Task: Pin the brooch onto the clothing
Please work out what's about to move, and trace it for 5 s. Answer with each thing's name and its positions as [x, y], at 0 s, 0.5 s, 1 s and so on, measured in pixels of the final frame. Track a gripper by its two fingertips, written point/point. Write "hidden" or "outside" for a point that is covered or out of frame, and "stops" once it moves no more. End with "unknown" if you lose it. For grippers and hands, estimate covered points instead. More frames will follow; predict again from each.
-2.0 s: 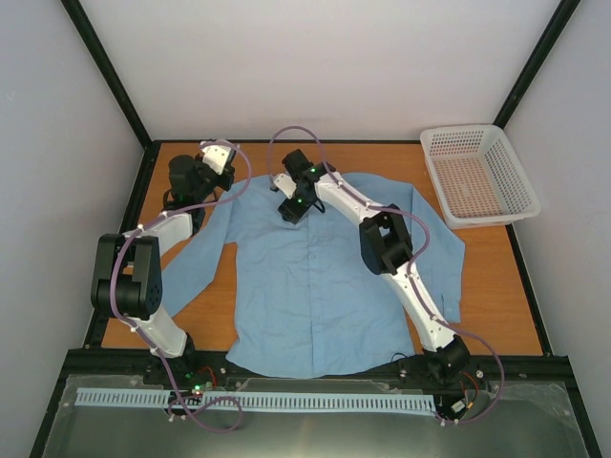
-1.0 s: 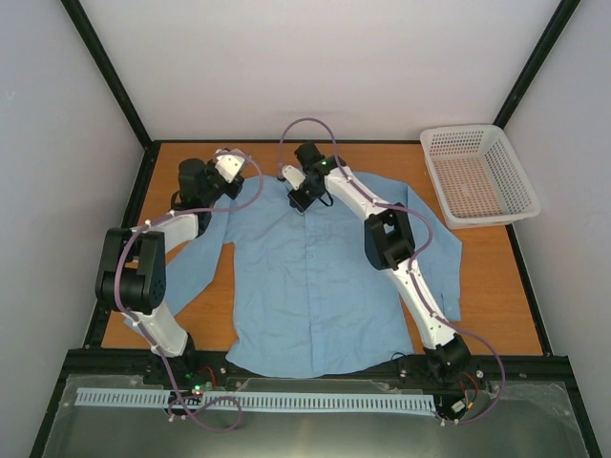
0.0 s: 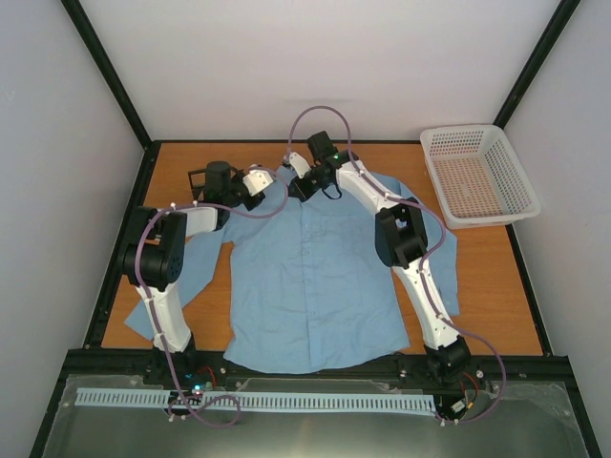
robot's left gripper: [270, 180]/[271, 181] [273, 187]/[273, 188] [275, 188]/[275, 189] [274, 189]/[274, 190] [273, 189]/[273, 189] [277, 191]/[277, 192] [279, 190]/[279, 190] [280, 187]/[280, 188] stops

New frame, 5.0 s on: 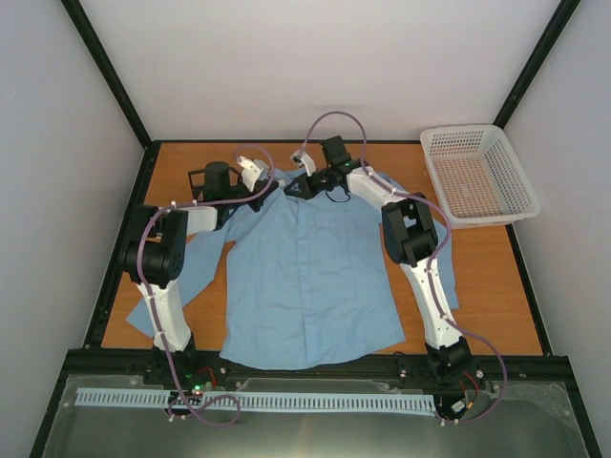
robot's right gripper: [285, 193]/[286, 192] [292, 201]/[298, 196] [285, 197]/[289, 194] [283, 196]/[286, 194] [281, 196]/[285, 195] [280, 195]/[283, 194] [280, 196]/[283, 194] [279, 194]/[281, 192] [279, 196]/[280, 195] stops

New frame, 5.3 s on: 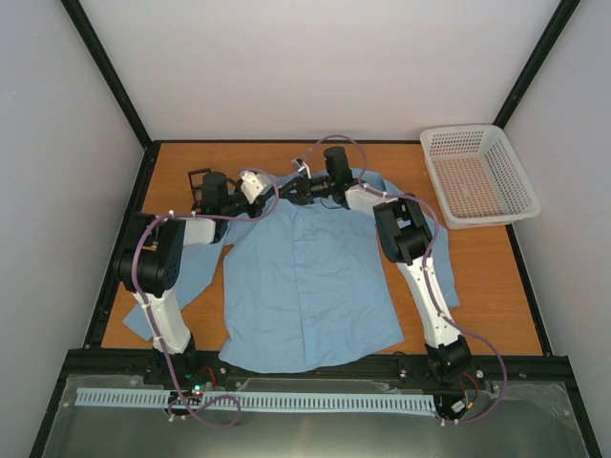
robot's right gripper: [276, 195]/[278, 197] [280, 195]/[283, 196] [287, 201]/[290, 202] [282, 198]/[284, 197] [281, 199]/[283, 198] [281, 203]/[283, 201] stops

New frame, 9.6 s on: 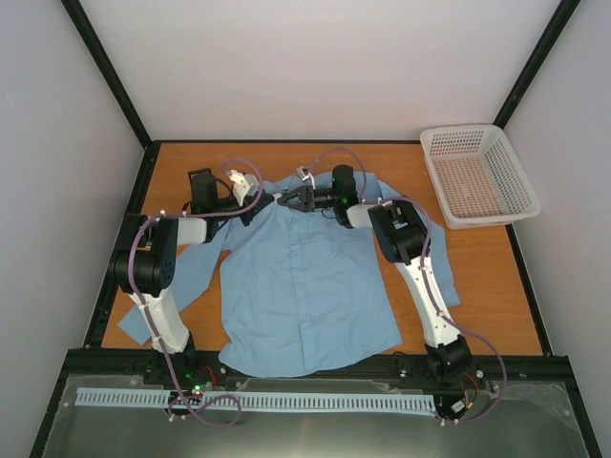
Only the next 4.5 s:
light blue shirt: [297, 270] [297, 270] [297, 270] [297, 269] [297, 267] [305, 255] stops
robot's left gripper: [274, 198]/[274, 198] [273, 197]/[273, 198] [282, 201]/[288, 211] [263, 165]/[267, 168] [246, 191]/[257, 193] [242, 199]/[250, 198] [226, 198]/[235, 196] [228, 160]/[244, 164] [149, 152]/[197, 171] [121, 180]/[174, 192]
robot's right gripper: [278, 202]/[279, 205] [290, 202]/[293, 204] [309, 189]/[322, 185] [325, 183]/[335, 179] [339, 181]/[344, 178] [360, 175]/[365, 173] [354, 173]/[371, 166] [328, 174]/[356, 163] [391, 191]/[432, 180] [431, 204]/[475, 195]

